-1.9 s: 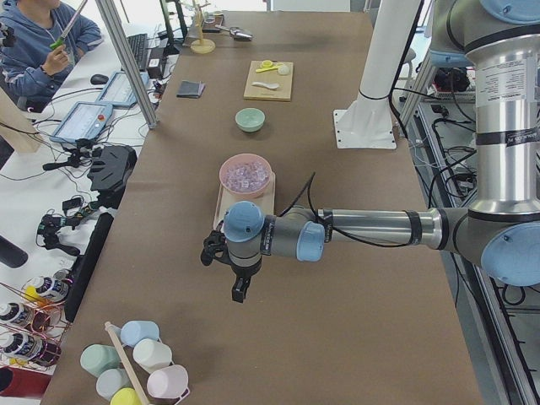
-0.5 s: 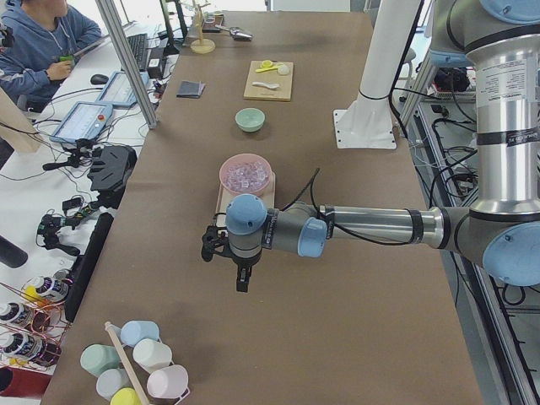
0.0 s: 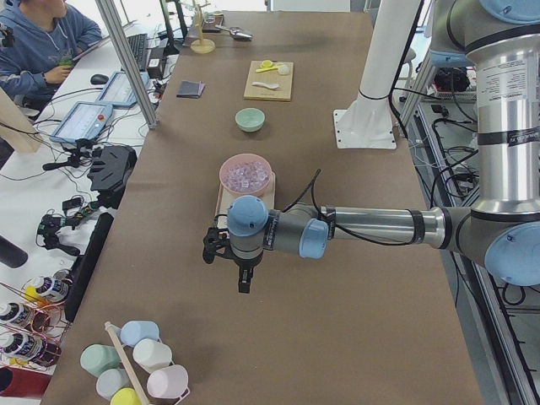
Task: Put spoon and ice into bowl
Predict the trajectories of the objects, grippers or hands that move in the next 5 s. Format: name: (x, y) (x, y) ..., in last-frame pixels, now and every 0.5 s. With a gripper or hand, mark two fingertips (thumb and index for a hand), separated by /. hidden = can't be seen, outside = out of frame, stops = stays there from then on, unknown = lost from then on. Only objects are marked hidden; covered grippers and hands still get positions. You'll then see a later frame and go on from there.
green-handled reacher tool: (86, 52) (69, 69) hidden hidden hidden hidden hidden hidden hidden hidden hidden
person's hand: (68, 66)/(73, 68) (48, 23)/(46, 21) (42, 16)/(38, 13) (37, 13)/(32, 9) (34, 11)/(26, 6) stops
robot's left gripper: (246, 285)/(250, 256) (246, 285)/(250, 256) (245, 282)/(249, 253) (238, 270)/(244, 242) (221, 226)/(229, 200) (216, 188)/(222, 165) (217, 174)/(225, 155) (222, 170)/(231, 151) stops
robot's right gripper: (267, 3)/outside (268, 4)/outside (268, 4)/outside (265, 6)/(264, 1) (262, 21)/(262, 15) (261, 52)/(263, 44) (260, 73)/(263, 66) (261, 82)/(264, 75) (263, 84)/(265, 78) stops

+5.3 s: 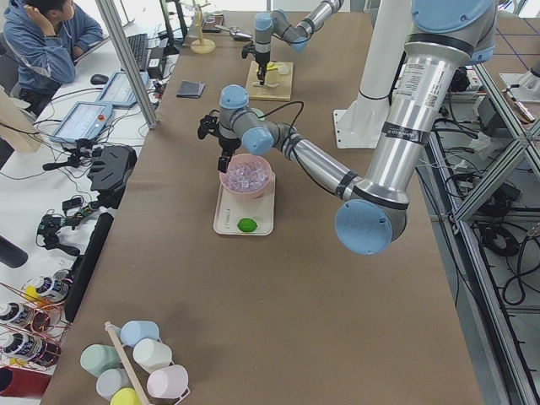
white spoon: (266, 85) (260, 84) (253, 90) (246, 96) (239, 102) hidden hidden hidden hidden hidden hidden
robot's left gripper: (224, 171)/(232, 153) (229, 172)/(236, 156) (237, 174)/(244, 161) (240, 175)/(246, 164) (240, 175)/(245, 164) (240, 173)/(245, 163) (240, 173)/(245, 163) (239, 175)/(244, 165) (240, 173)/(242, 169) (240, 170)/(240, 169) (239, 167)/(239, 167)
robot's right gripper: (263, 83)/(263, 81) (256, 83)/(257, 82) (250, 89)/(251, 88) (245, 95)/(246, 94) (238, 101)/(240, 100) (238, 103)/(240, 103) (236, 104)/(242, 101) (232, 97)/(243, 93) (233, 75)/(243, 71) (234, 63)/(244, 59) (237, 52)/(246, 48)

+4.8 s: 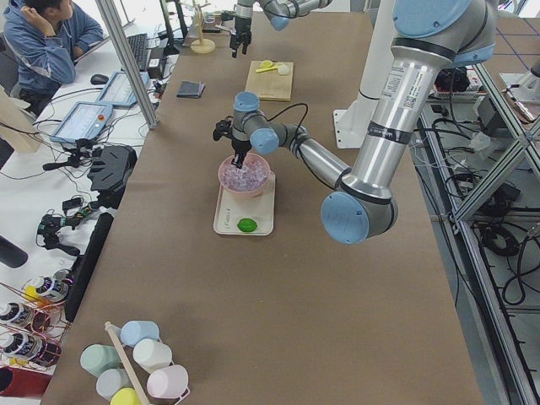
person's hand: (31, 12)/(23, 8) (31, 12)/(23, 7) (31, 12)/(23, 7) (31, 12)/(24, 7) (32, 12)/(24, 7) (33, 14)/(31, 10) (34, 17)/(39, 13) stops
robot's left gripper: (239, 167)/(239, 167) (238, 170)/(241, 164) (237, 173)/(244, 160) (237, 175)/(244, 164) (229, 176)/(241, 168) (227, 179)/(241, 172) (230, 180)/(244, 174) (235, 181)/(247, 176) (237, 183)/(249, 178) (238, 184)/(248, 179) (242, 182)/(248, 179)
robot's right gripper: (235, 56)/(245, 53) (241, 48)/(249, 44) (247, 40)/(253, 36) (253, 37)/(258, 32) (257, 34)/(259, 28) (262, 30)/(262, 24) (266, 28)/(265, 21) (271, 22)/(269, 16) (271, 20)/(269, 14) stops

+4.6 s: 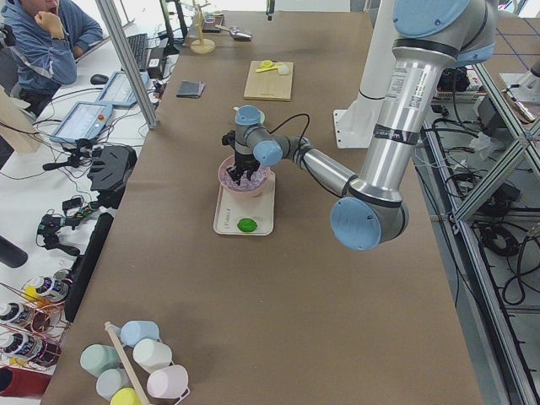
clear ice cube: (244, 181) (245, 175) (246, 166) (249, 121) (250, 124) hidden hidden hidden hidden hidden (251, 124)
person's hand: (37, 17)/(42, 13) (38, 17)/(43, 13) (38, 17)/(43, 12) (43, 14)/(48, 8) (45, 13)/(50, 5) (46, 12)/(52, 4) (47, 12)/(54, 3) (48, 12)/(55, 2) (48, 12)/(54, 4) stops
robot's left gripper: (239, 184)/(248, 179) (242, 180)/(249, 177) (239, 152)/(245, 149) (247, 121)/(252, 117) (252, 110)/(255, 106) (240, 117)/(249, 106) (217, 146)/(229, 135) (213, 184)/(228, 170) (227, 242)/(241, 222) (241, 275)/(250, 249) (244, 279)/(251, 251)
robot's right gripper: (271, 18)/(269, 13) (272, 17)/(270, 12) (272, 17)/(270, 13) (272, 17)/(270, 12) (271, 17)/(270, 12) (271, 17)/(269, 13) (271, 20)/(269, 14) (271, 20)/(269, 15) (267, 19)/(265, 14) (264, 15)/(262, 9) (263, 10)/(261, 5)

